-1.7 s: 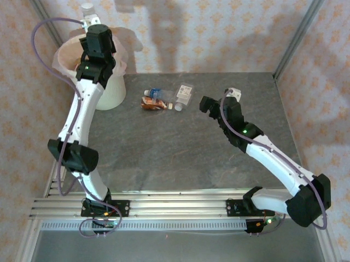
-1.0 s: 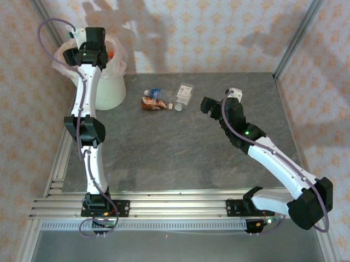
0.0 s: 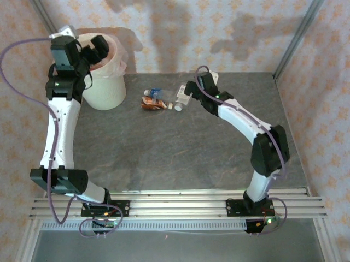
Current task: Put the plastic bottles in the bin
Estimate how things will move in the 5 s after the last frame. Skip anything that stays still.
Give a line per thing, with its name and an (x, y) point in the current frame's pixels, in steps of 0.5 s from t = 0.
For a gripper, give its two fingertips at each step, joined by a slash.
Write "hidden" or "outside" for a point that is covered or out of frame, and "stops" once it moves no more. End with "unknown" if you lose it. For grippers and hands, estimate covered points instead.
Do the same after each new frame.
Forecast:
square clear bottle with white label: (184, 96) (184, 96) (185, 100) (190, 117) (191, 119) (189, 119) (189, 119) (188, 113) (178, 97) (168, 102) (163, 101)
robot's left gripper: (79, 52)/(100, 40) (124, 82)/(142, 76) (119, 86)/(138, 81) (120, 92)/(139, 86) (116, 92)/(136, 86) (117, 95)/(136, 89) (119, 97)/(138, 91) (135, 100)/(151, 93) (160, 105)/(172, 99) (158, 99)/(171, 93) (162, 97)/(169, 93)
robot's right gripper: (191, 87)/(210, 93) (180, 88)/(197, 94) (177, 96)/(192, 101) (186, 117)/(202, 121) (181, 114)/(199, 115) (182, 117)/(200, 116) (183, 122)/(200, 121) (185, 117)/(199, 116) (172, 106)/(184, 105) (164, 111)/(175, 108) (163, 112)/(175, 108)

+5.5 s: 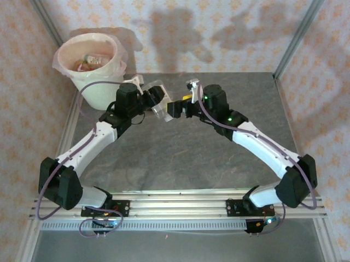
square clear bottle with white label: (159, 100) (124, 77) (89, 54) hidden (83, 54) (84, 54) (86, 55) stops
brown coffee bottle: hidden hidden (156, 104) (156, 104) (156, 104) (156, 104) (156, 104) (156, 104) (156, 104) (156, 104) (152, 111)
robot's left gripper: (154, 94)/(162, 90) (108, 67)/(121, 62) (59, 44)/(72, 37) (51, 40)/(65, 35) (58, 38)/(74, 33) (49, 33)/(70, 22) (70, 50)/(90, 36) (129, 108)/(143, 93) (144, 115)/(152, 99) (148, 113)/(155, 99) (145, 117)/(151, 105)
robot's right gripper: (167, 104)/(183, 99) (184, 95)/(204, 92) (189, 94)/(209, 93) (190, 95)/(211, 94) (191, 95)/(212, 94) (192, 95)/(212, 94) (195, 93)/(216, 95) (200, 95)/(220, 100) (208, 96)/(228, 102) (216, 100)/(237, 106) (216, 100)/(237, 106)

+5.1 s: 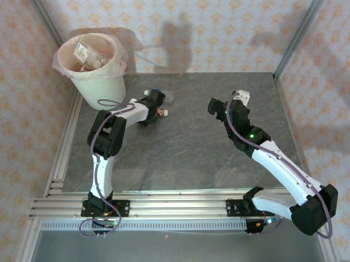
brown coffee bottle: (151, 112) (147, 110) (147, 101) (143, 83) (117, 47) (102, 44) stops
robot's left gripper: (142, 119)/(148, 106) (136, 115)/(142, 106) (133, 103)/(142, 96) (138, 74)/(149, 69) (101, 41)/(112, 34) (86, 37)/(96, 28) (79, 41)/(88, 31) (75, 44)/(88, 27) (78, 34)/(93, 17) (136, 65)/(154, 52) (152, 96)/(164, 80)
robot's right gripper: (216, 100)/(237, 106) (215, 100)/(236, 107) (205, 99)/(224, 104) (202, 99)/(221, 104) (202, 99)/(221, 104) (202, 99)/(221, 103) (204, 98)/(223, 103) (204, 99)/(223, 103) (204, 99)/(223, 103) (211, 100)/(230, 105) (219, 104)/(240, 108)

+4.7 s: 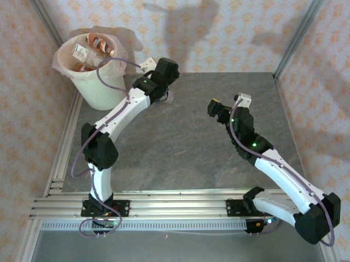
clear bottle with blue label: (160, 95) (160, 95) (161, 90) (161, 89) hidden (161, 86) (160, 87) (158, 87) (157, 88) (138, 64) (109, 51)
robot's left gripper: (152, 82)/(168, 69) (155, 103)/(164, 86) (159, 106)/(164, 92) (161, 102)/(166, 92) (158, 101)/(164, 91) (150, 73)/(167, 66) (148, 85)/(164, 87) (148, 88)/(164, 89) (153, 90)/(161, 91) (154, 74)/(165, 75) (82, 51)/(92, 43)
robot's right gripper: (215, 100)/(235, 106) (220, 110)/(241, 113) (223, 113)/(245, 116) (225, 115)/(247, 118) (225, 115)/(247, 119) (223, 116)/(245, 119) (221, 116)/(242, 120) (220, 113)/(241, 119) (218, 111)/(238, 116) (212, 98)/(232, 104) (209, 98)/(229, 103)

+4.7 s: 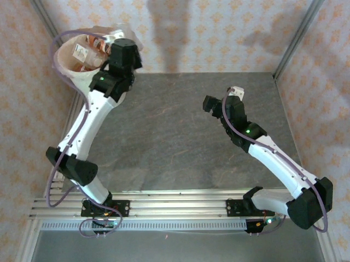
clear bottle with blue label: (125, 48) (99, 53) hidden hidden (93, 63) (93, 64) (92, 65) (92, 66) (91, 66) (90, 66) (87, 67)
robot's left gripper: (119, 54)/(131, 50) (79, 60)/(87, 52) (69, 68)/(76, 59) (69, 67)/(80, 52) (70, 59)/(82, 40) (69, 46)/(80, 27) (84, 39)/(93, 21) (92, 61)/(102, 45) (87, 41)/(97, 24) (75, 71)/(93, 59) (83, 128)/(102, 119)
robot's right gripper: (210, 98)/(230, 103) (208, 92)/(227, 98) (207, 90)/(225, 98) (204, 90)/(223, 98) (204, 90)/(223, 98) (205, 92)/(223, 100) (205, 94)/(223, 102) (206, 95)/(224, 103) (209, 94)/(228, 102) (225, 98)/(246, 105) (246, 114)/(265, 121)

